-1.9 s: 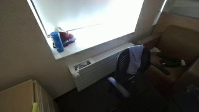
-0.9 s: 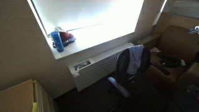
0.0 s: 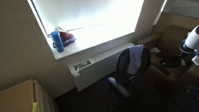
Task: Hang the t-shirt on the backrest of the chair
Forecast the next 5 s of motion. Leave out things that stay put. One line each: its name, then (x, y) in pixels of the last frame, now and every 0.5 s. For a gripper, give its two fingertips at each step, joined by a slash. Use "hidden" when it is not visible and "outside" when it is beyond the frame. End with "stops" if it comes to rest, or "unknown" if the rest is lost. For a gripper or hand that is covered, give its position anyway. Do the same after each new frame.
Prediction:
gripper: (190, 53)/(178, 58) outside/(192, 55) outside/(189, 51) outside/(190, 48) (196, 52)/(185, 49) (185, 54)/(179, 50) (183, 56)/(178, 52) (178, 62)/(173, 59) (175, 64)/(169, 61) (172, 65)/(167, 62) (171, 66)/(168, 62)

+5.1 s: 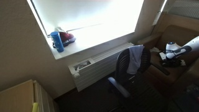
gripper: (171, 66)/(168, 61) (171, 68)/(170, 64) (170, 66)/(170, 62) (173, 65)/(174, 61) (176, 66)/(178, 61) (174, 62)/(177, 58) (174, 66)/(177, 62) (170, 66)/(172, 61) (170, 66)/(171, 61) (168, 67)/(168, 63) (169, 69)/(166, 65)

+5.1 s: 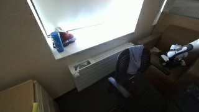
gripper: (170, 70)/(167, 66) (175, 72)/(172, 70) (173, 70)/(173, 70) (171, 66)/(171, 66) (172, 65)/(171, 64) (170, 67)/(169, 65) (168, 70)/(169, 66) (169, 70)/(170, 67) (170, 73)/(170, 69) (168, 72)/(169, 68) (171, 70)/(173, 66)

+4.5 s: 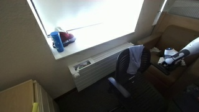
dark green t-shirt: (169, 62) (169, 62) (169, 62) (169, 62) (169, 62) (169, 62) (169, 62) (169, 62) (168, 60) (166, 55) (164, 46)
gripper: (168, 72)/(169, 68) (171, 70)/(173, 66) (170, 70)/(172, 65) (167, 67)/(171, 64) (169, 70)/(173, 67) (168, 70)/(172, 67) (168, 71)/(171, 69) (169, 70)/(170, 70) (168, 66)/(168, 65) (167, 48)/(168, 48) (174, 31)/(174, 31)

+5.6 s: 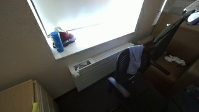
dark green t-shirt: (162, 42) (159, 35) (155, 28) (148, 27) (141, 25) (113, 23) (115, 22) (125, 22) (124, 23) (123, 24) (121, 29)
gripper: (184, 18)/(184, 18) (183, 18)/(184, 17) outside outside outside outside outside outside outside outside outside

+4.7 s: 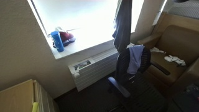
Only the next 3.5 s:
dark green t-shirt: (123, 24) (120, 31) (122, 32) (123, 33) (124, 36) (126, 40) (127, 48) (127, 58)
gripper: outside outside outside outside (132, 0)/outside (139, 10)/(139, 10) (162, 15)/(161, 15) (172, 17)/(168, 17)

